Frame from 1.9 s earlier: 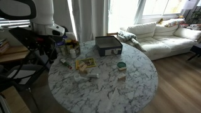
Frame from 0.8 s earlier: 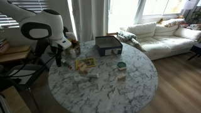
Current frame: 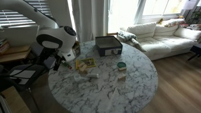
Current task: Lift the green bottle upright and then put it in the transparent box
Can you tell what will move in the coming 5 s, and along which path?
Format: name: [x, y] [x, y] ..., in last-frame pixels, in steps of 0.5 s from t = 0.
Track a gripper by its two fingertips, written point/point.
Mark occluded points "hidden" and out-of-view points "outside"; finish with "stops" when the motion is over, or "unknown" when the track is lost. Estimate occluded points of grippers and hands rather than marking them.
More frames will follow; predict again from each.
gripper: [55, 70]/[58, 61] [56, 69]/[59, 60] [57, 69]/[61, 60] [63, 69]/[68, 61] [66, 71]/[70, 65] [67, 70]/[71, 66] [68, 70]/[70, 67] [70, 69]/[72, 67] [72, 69]/[74, 66] [70, 63]/[71, 61] [68, 58]/[69, 55]

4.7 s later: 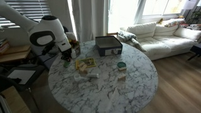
green bottle with red cap: [67, 63] [67, 61] [67, 61] [68, 64] [68, 65] [68, 66] [68, 66] [68, 66] [68, 63] [65, 53] [61, 43]
gripper: [69, 61]/[71, 59] [68, 56]/[68, 54] [69, 55]/[69, 53] [68, 57]/[68, 55] [68, 58]/[67, 55] [66, 59]/[64, 54] [67, 59]/[65, 54] [68, 60]/[67, 58] [67, 59]/[66, 57] [63, 45]/[61, 43] [55, 31]/[53, 30]

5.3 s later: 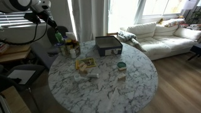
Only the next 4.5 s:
green bottle with red cap: [59, 36] [67, 40] [67, 43] [67, 45] [68, 47] [68, 48] stops
gripper: [58, 30]/[56, 29] [66, 33]/[64, 33] [66, 36]/[64, 36] [67, 39]/[65, 38] [67, 42]/[65, 41] [67, 43]/[65, 43] [69, 42]/[65, 41] [69, 41]/[64, 37] [68, 40]/[61, 34] [69, 42]/[62, 35]

